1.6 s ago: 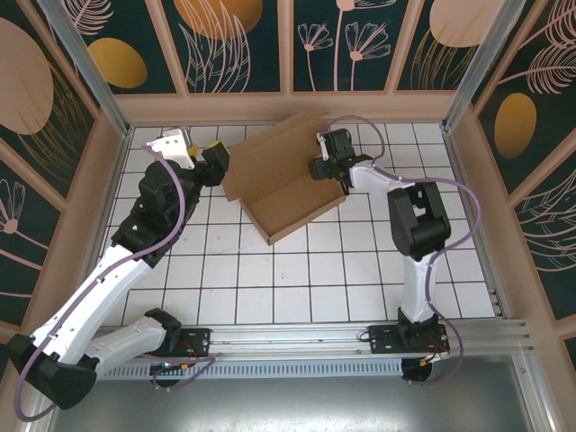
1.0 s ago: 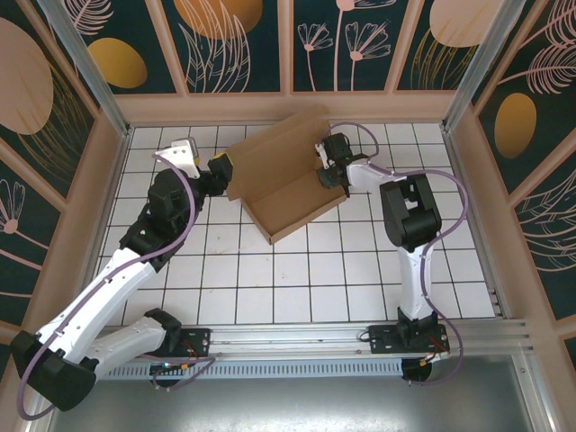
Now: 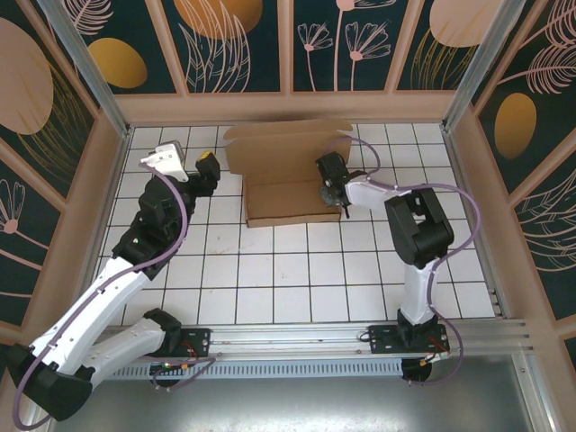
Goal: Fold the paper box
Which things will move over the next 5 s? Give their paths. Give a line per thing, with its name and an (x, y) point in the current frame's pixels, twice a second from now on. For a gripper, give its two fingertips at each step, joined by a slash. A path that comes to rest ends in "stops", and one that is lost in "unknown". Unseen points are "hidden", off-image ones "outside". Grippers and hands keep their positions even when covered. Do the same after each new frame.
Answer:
brown cardboard box: (291, 173) (291, 173) (291, 172) (291, 171) (287, 172) (280, 172) (282, 174) (289, 177) (284, 182) stops
robot's left gripper: (181, 158)/(207, 152) (185, 158)/(210, 150) (176, 148)/(193, 133) (199, 141)/(209, 128) (227, 147)/(231, 136) (229, 154)/(233, 143) (230, 155)/(234, 145) (198, 142)/(210, 132) (195, 157)/(214, 161) (208, 162)/(224, 171) (221, 159)/(226, 161)
robot's right gripper: (332, 196)/(344, 192) (340, 166)/(357, 165) (347, 150)/(365, 142) (342, 145)/(354, 135) (336, 148)/(338, 146) (322, 148)/(322, 148) (324, 144)/(325, 144) (340, 156)/(340, 156) (332, 161)/(332, 161) stops

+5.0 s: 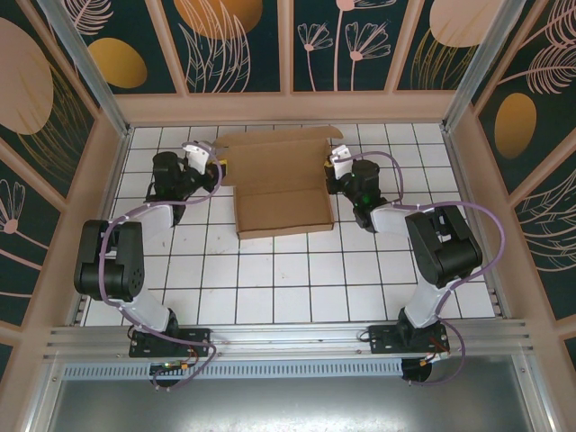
brown cardboard box: (280, 184) (277, 185) (275, 187) (273, 190) (272, 197) (272, 204) (271, 212) (270, 218) (270, 223) (268, 225) (268, 227)
robot's left gripper: (221, 158)/(226, 162) (225, 158)/(225, 158) (225, 160)/(225, 160) (224, 171)/(224, 171) (224, 178)/(224, 178) (224, 184)/(224, 184) (222, 189)/(222, 189) (221, 197)/(221, 197) (218, 205)/(218, 205) (218, 208)/(218, 208) (217, 209)/(217, 209)
robot's right gripper: (328, 163)/(328, 162) (323, 162)/(324, 162) (318, 162)/(318, 162) (319, 172)/(319, 172) (319, 180)/(319, 180) (320, 187)/(321, 187) (321, 198)/(321, 198) (320, 199)/(320, 199) (319, 208)/(319, 207) (318, 210)/(318, 210) (318, 214)/(318, 214)

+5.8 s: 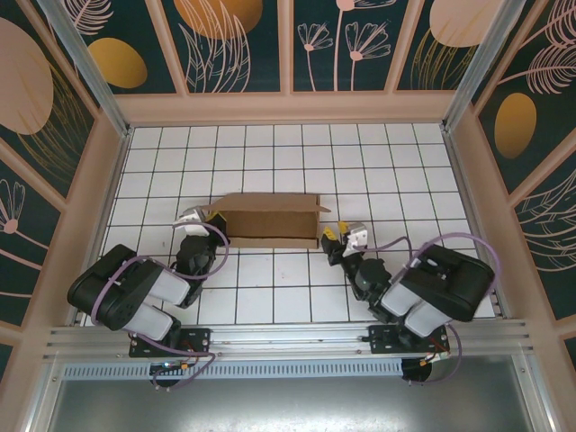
brown cardboard box: (270, 220) (272, 216) (275, 207) (280, 201) (284, 206) (286, 207) (287, 207) (289, 207) (292, 207) stops
robot's left gripper: (217, 213)/(218, 213) (219, 209)/(220, 209) (226, 209)/(231, 208) (216, 220)/(227, 218) (200, 182)/(217, 177) (227, 169)/(247, 170) (235, 184)/(252, 185) (240, 190)/(249, 190) (225, 188)/(243, 185) (238, 199)/(250, 196) (243, 195)/(251, 193)
robot's right gripper: (328, 226)/(339, 223) (339, 190)/(349, 188) (289, 177)/(292, 176) (295, 190)/(300, 189) (295, 209)/(303, 208) (313, 200)/(332, 200) (325, 209)/(346, 211) (328, 204)/(340, 206) (331, 202)/(350, 207) (331, 204)/(347, 211) (331, 202)/(345, 209)

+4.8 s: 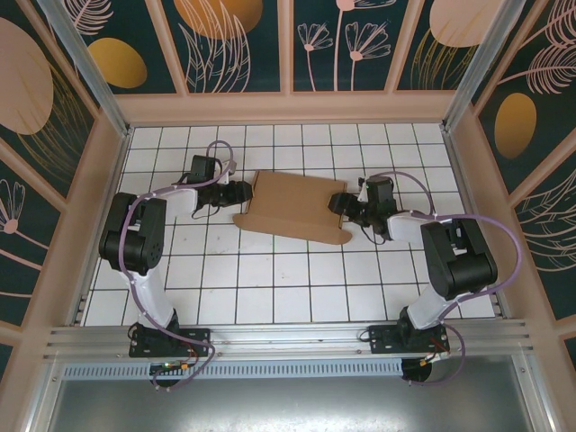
brown cardboard box: (296, 207) (295, 208) (290, 211) (286, 213) stops
robot's left gripper: (243, 196)/(252, 194) (243, 193)/(252, 191) (246, 191)/(252, 190) (246, 191)/(249, 190) (246, 190)/(247, 189) (244, 189)/(246, 189) (243, 189)/(244, 188) (210, 179)/(217, 175) (227, 220)/(238, 206) (250, 236)/(261, 222) (248, 228)/(259, 215)
robot's right gripper: (332, 203)/(347, 210) (330, 204)/(342, 210) (326, 206)/(338, 212) (331, 201)/(345, 208) (323, 206)/(333, 215) (324, 207)/(337, 216) (310, 203)/(316, 211) (317, 211)/(324, 218) (311, 215)/(318, 222) stops

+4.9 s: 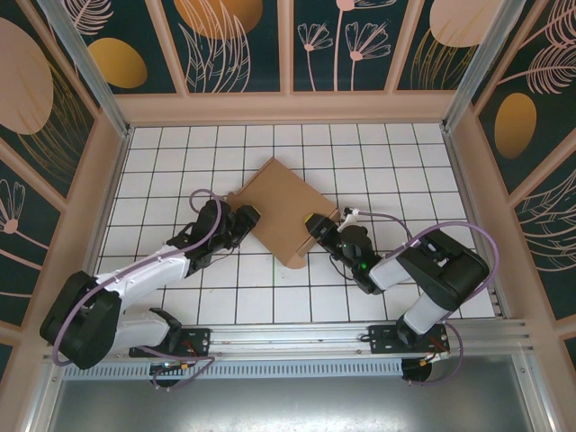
brown cardboard box: (284, 212) (279, 214) (278, 212) (287, 211) (293, 209) (293, 206) (290, 201) (287, 199) (282, 200) stops
robot's left gripper: (246, 227)/(257, 214) (253, 228)/(264, 217) (253, 221)/(262, 212) (252, 215)/(264, 207) (254, 183)/(274, 190) (255, 203)/(267, 222) (264, 202)/(270, 221) (267, 201)/(269, 218) (268, 199)/(268, 216) (267, 194)/(268, 203) (264, 193)/(264, 205)
robot's right gripper: (309, 217)/(316, 224) (304, 220)/(310, 227) (296, 223)/(298, 232) (305, 220)/(307, 229) (320, 213)/(323, 224) (320, 207)/(322, 216) (320, 206)/(321, 216) (318, 205)/(318, 215) (315, 206)/(314, 217) (316, 202)/(314, 214) (336, 192)/(345, 207)

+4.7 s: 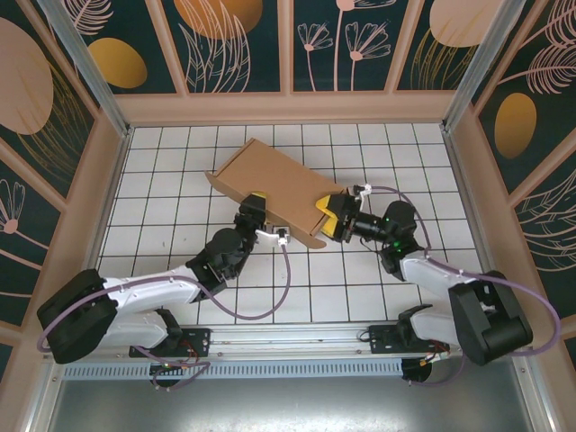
brown cardboard box: (276, 193) (282, 203) (279, 221) (282, 223) (284, 224) (285, 226) (285, 230) (286, 233) (287, 235) stops
robot's left gripper: (264, 194)/(264, 203) (272, 194)/(273, 209) (267, 223)/(269, 238) (270, 226)/(272, 240) (272, 222)/(274, 241) (273, 218)/(275, 237) (275, 220)/(277, 240) (276, 211)/(279, 235) (276, 208)/(281, 235) (271, 202)/(279, 237) (269, 196)/(280, 231)
robot's right gripper: (317, 204)/(315, 218) (348, 186)/(366, 198) (355, 193)/(360, 197) (334, 208)/(339, 211) (299, 214)/(304, 216) (287, 216)/(291, 218) (291, 226)/(294, 226) (292, 230)/(296, 230) (292, 226)/(299, 227) (292, 216)/(303, 216) (293, 213)/(305, 212)

